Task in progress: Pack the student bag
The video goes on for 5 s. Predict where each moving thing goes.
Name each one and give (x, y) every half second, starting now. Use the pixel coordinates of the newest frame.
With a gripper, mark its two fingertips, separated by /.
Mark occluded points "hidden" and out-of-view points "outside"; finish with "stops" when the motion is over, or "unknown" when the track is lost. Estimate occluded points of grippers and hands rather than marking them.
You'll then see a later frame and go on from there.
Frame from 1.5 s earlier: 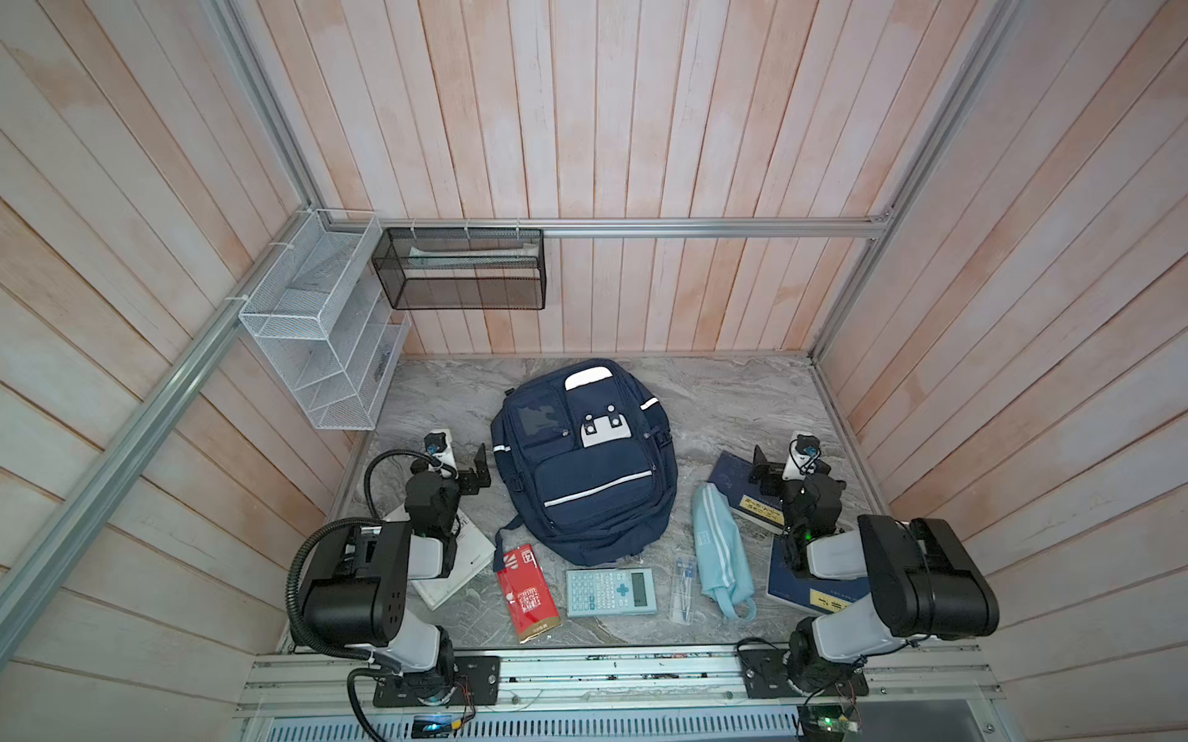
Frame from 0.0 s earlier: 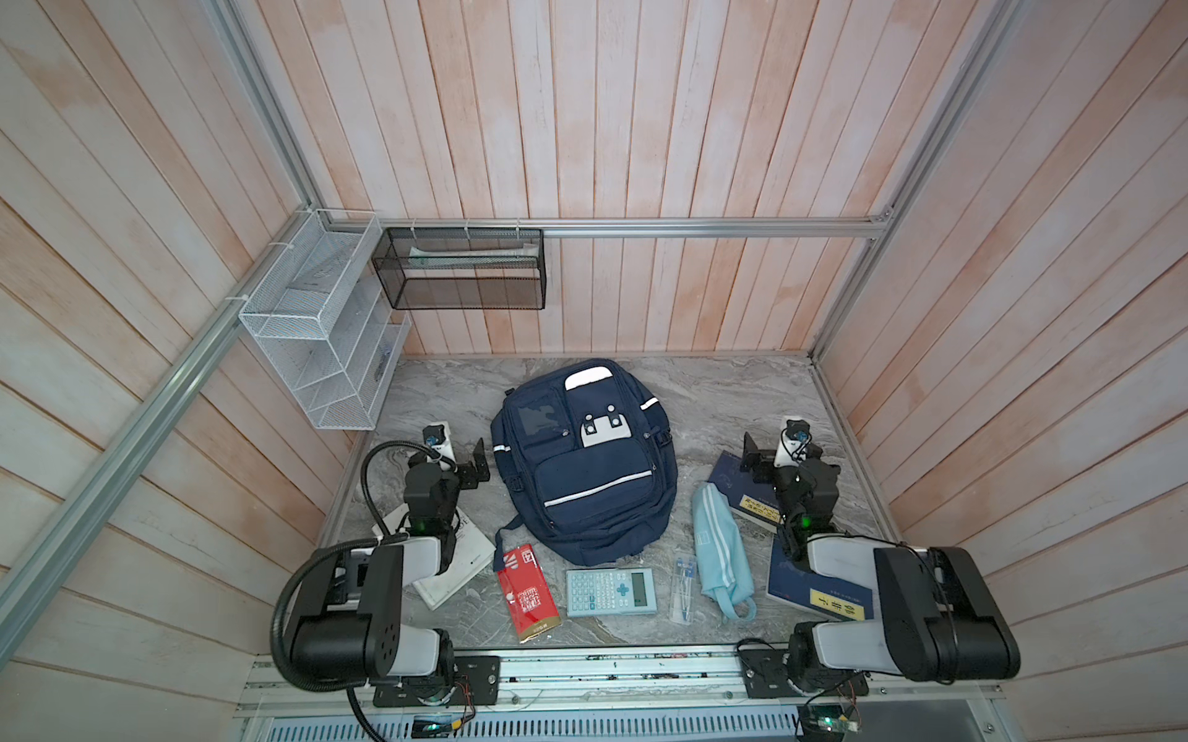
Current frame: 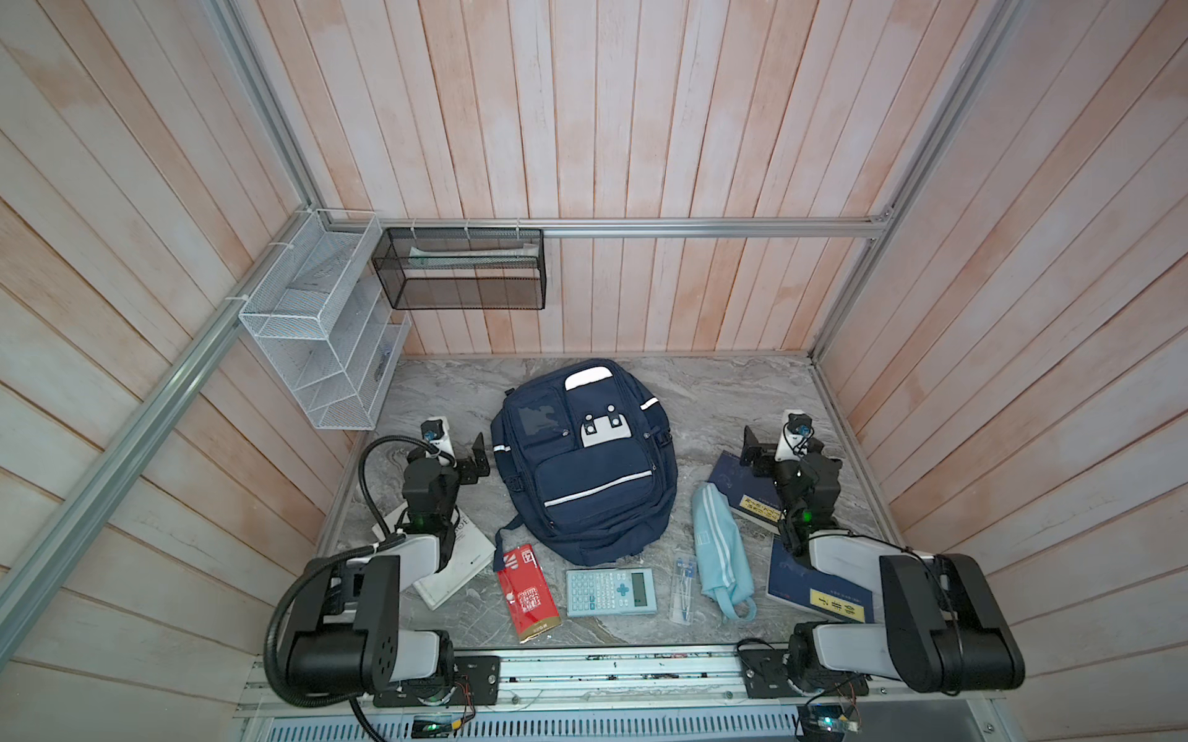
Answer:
navy backpack: (585, 462) (594, 454) (602, 445) (611, 438) (614, 434) (616, 431) (615, 425) (615, 419) (612, 416) (608, 418) (603, 420)
robot's left gripper: (436, 439)/(480, 436) (502, 455)/(532, 444) (527, 462)/(539, 456) (559, 407)/(569, 402) (550, 396)/(576, 387) (559, 499)/(574, 495) (550, 435)/(558, 431) (530, 420)/(558, 410) (552, 494)/(583, 489) (566, 505)/(592, 506) (587, 501)/(602, 505)
robot's right gripper: (748, 429)/(794, 430) (676, 400)/(707, 400) (652, 436)/(665, 436) (671, 450)/(680, 451) (688, 434)/(715, 438) (694, 421)/(700, 423) (683, 454)/(689, 455) (677, 437)/(701, 430) (650, 481)/(661, 456) (647, 472)/(647, 471) (628, 474)/(628, 474)

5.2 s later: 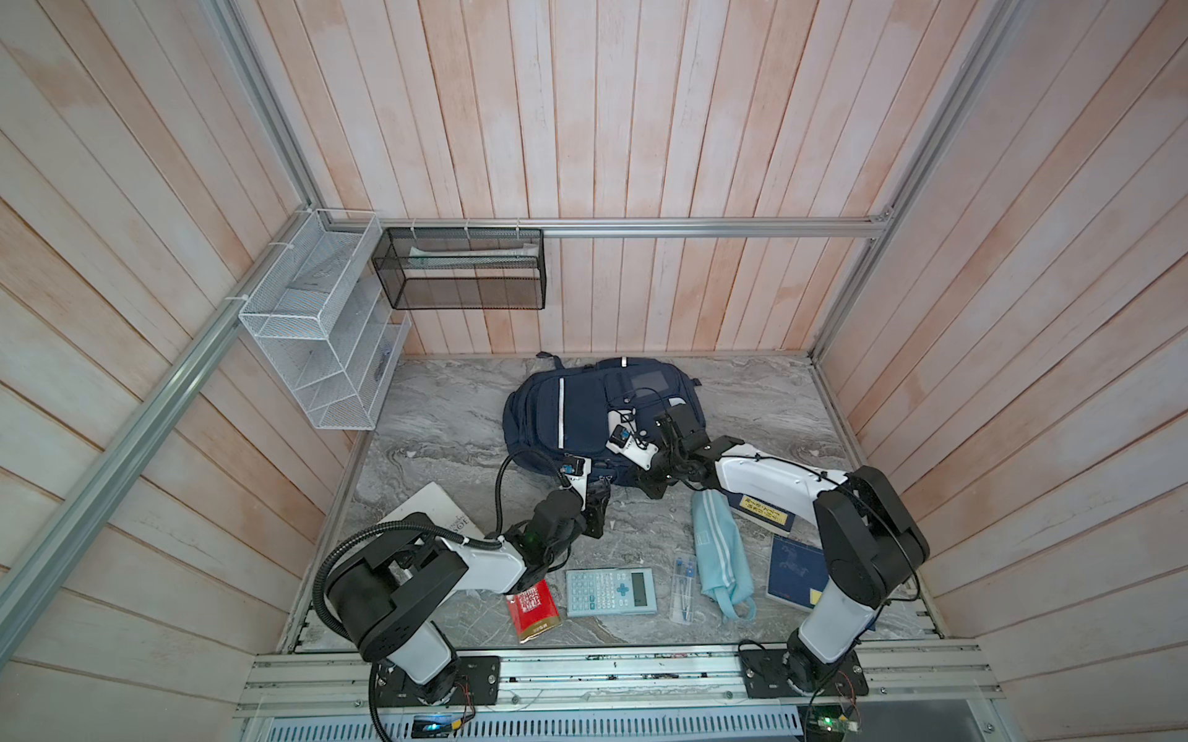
robot's left gripper: (596, 491)/(609, 494) (603, 485)/(609, 487) (605, 484)/(607, 485) (605, 490)/(606, 490) (585, 490)/(586, 490) (605, 497)/(605, 497) (606, 498)/(625, 502) (592, 513)/(603, 515) (566, 504)/(590, 507) (565, 508)/(593, 514) (580, 493)/(581, 493)

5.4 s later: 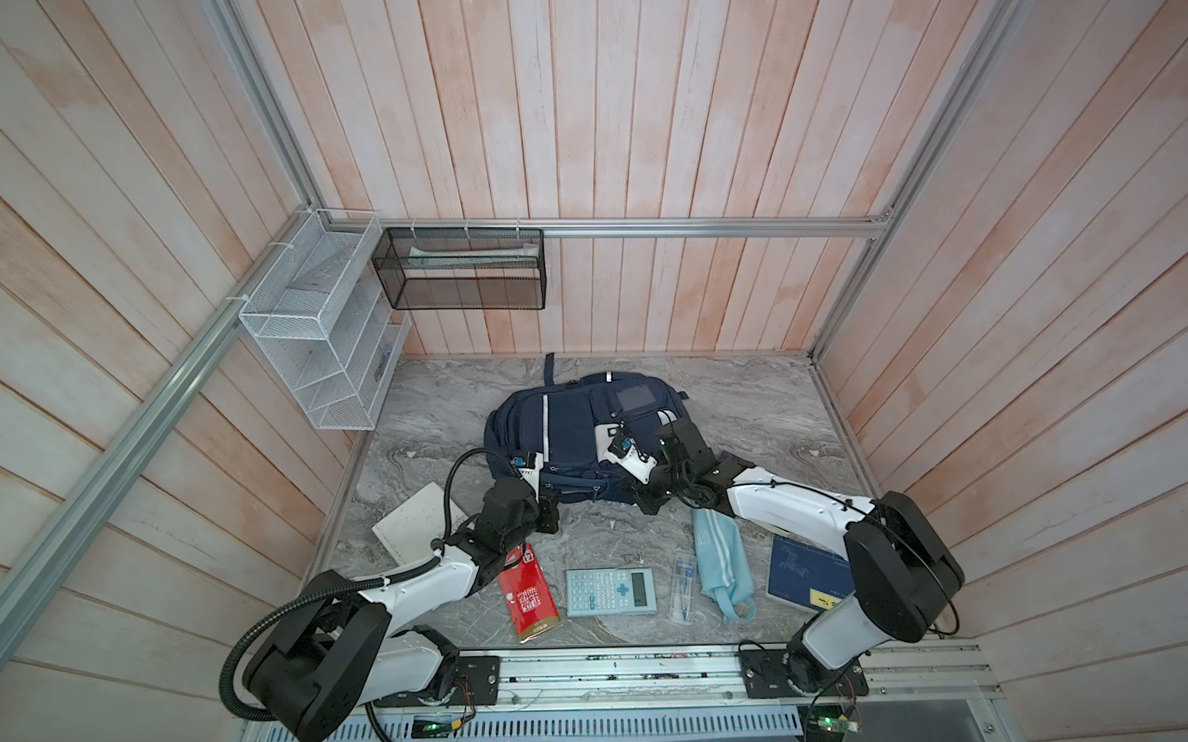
navy backpack: (585, 436) (585, 432) (591, 436) (599, 434) (595, 437) (597, 441) (604, 437) (612, 437) (614, 441) (619, 440) (599, 438)
robot's left gripper: (557, 492)/(557, 492) (564, 506)/(565, 506) (582, 506)/(583, 506) (555, 493)/(556, 493) (570, 503)/(571, 502) (573, 509)/(574, 509) (533, 485)/(533, 485) (552, 501)/(552, 501) (566, 507)/(567, 507) (542, 492)/(543, 492) (559, 493)/(559, 493)
robot's right gripper: (618, 486)/(618, 485) (626, 481)/(639, 461) (590, 491)/(591, 489) (614, 482)/(615, 482) (618, 484)/(630, 456) (583, 499)/(583, 499) (615, 493)/(615, 492) (625, 491)/(639, 465) (582, 511)/(584, 505) (600, 513)/(601, 512) (633, 488)/(636, 482)

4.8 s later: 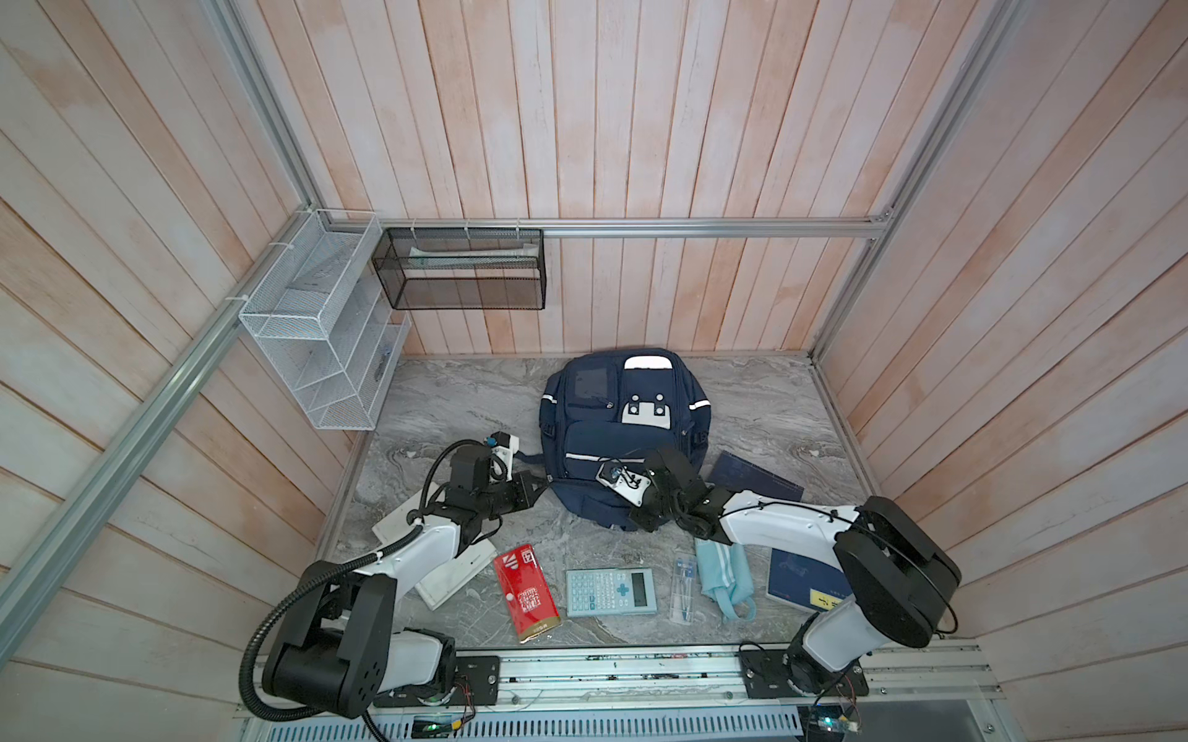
navy backpack: (624, 436) (561, 441) (564, 441) (567, 440) (574, 436) (581, 437) (583, 440) (584, 440) (583, 440) (574, 438) (566, 438)
blue book with yellow label: (754, 492) (754, 492) (754, 492) (754, 492) (754, 492) (754, 492) (754, 492) (754, 492) (745, 490) (730, 486) (728, 479)
robot's left gripper: (544, 483)/(545, 483) (561, 515)/(562, 515) (562, 511)/(562, 511) (531, 498)/(531, 498) (516, 486)/(516, 486) (494, 472)/(511, 463) (579, 444)/(615, 447) (679, 437)/(713, 444) (708, 439)/(738, 446) (697, 449)/(721, 452) (696, 448)/(718, 450)
robot's right gripper: (619, 495)/(619, 495) (635, 490)/(651, 468) (578, 510)/(579, 507) (594, 514)/(595, 513) (603, 510)/(603, 509) (614, 520)/(625, 493) (714, 435)/(758, 437) (782, 473)/(816, 496) (769, 472)/(798, 493) (767, 477)/(773, 481) (765, 475)/(773, 482)

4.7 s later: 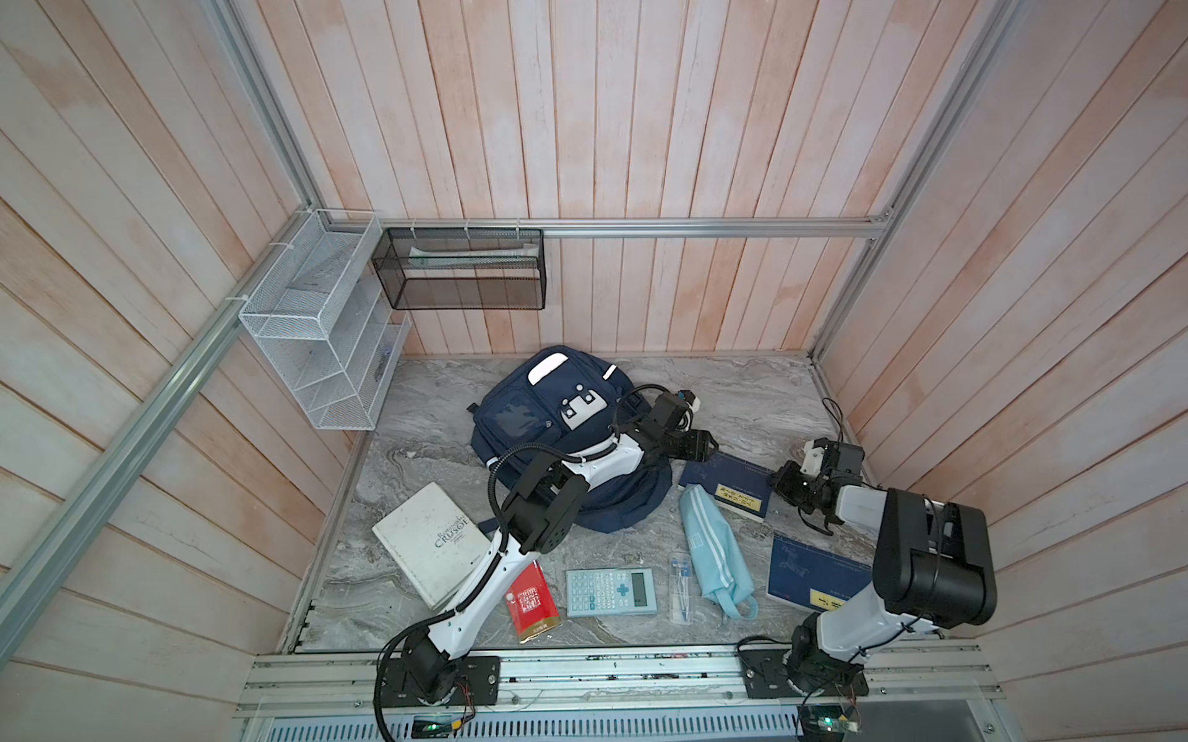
blue book with yellow label: (728, 484) (728, 475) (726, 466) (721, 461) (717, 450) (716, 437) (716, 433) (714, 445) (686, 458) (646, 473) hidden
robot's left gripper: (696, 447)/(719, 449) (695, 448)/(716, 449) (676, 450)/(700, 450) (694, 445)/(696, 446) (684, 415)/(685, 415) (681, 421)/(682, 421) (613, 431)/(641, 432) (582, 473)/(612, 486) (604, 459)/(605, 459) (614, 402)/(615, 402) (607, 395)/(608, 395)
robot's right gripper: (768, 478)/(771, 481) (770, 478)/(770, 478) (769, 447)/(769, 447) (763, 440)/(763, 440) (745, 438)/(761, 446) (715, 433)/(719, 434) (728, 440)/(729, 440) (724, 448)/(726, 449) (695, 465)/(697, 466) (641, 464)/(642, 465) (576, 415)/(584, 423)

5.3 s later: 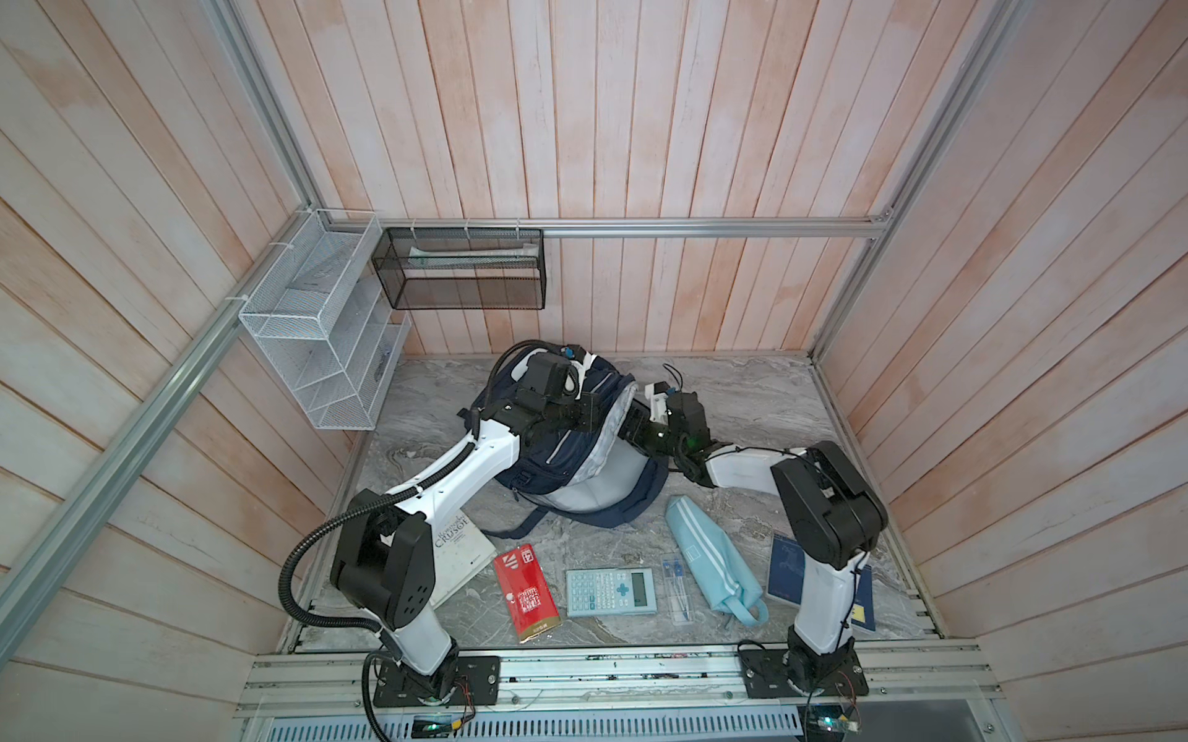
blue book with yellow label: (820, 581) (820, 581) (820, 581) (820, 581) (821, 576) (816, 535) (811, 509) (808, 505) (775, 476) (719, 445) (711, 441)
robot's left gripper: (598, 406)/(598, 406) (603, 426)/(608, 426) (606, 426)/(640, 433) (619, 440)/(650, 447) (620, 441)/(650, 447) (618, 438)/(646, 442) (621, 442)/(648, 446) (635, 445)/(662, 451) (636, 443)/(664, 449) (671, 420)/(696, 426) (676, 418)/(707, 423)
robot's right gripper: (602, 420)/(618, 432) (688, 453)/(712, 465) (776, 484)/(805, 517) (788, 546)/(812, 596) (778, 567)/(795, 613) (772, 542)/(783, 557) (760, 509)/(793, 537) (811, 515)/(840, 555) (788, 477)/(822, 503) (719, 448)/(746, 454) (719, 449)/(740, 463)

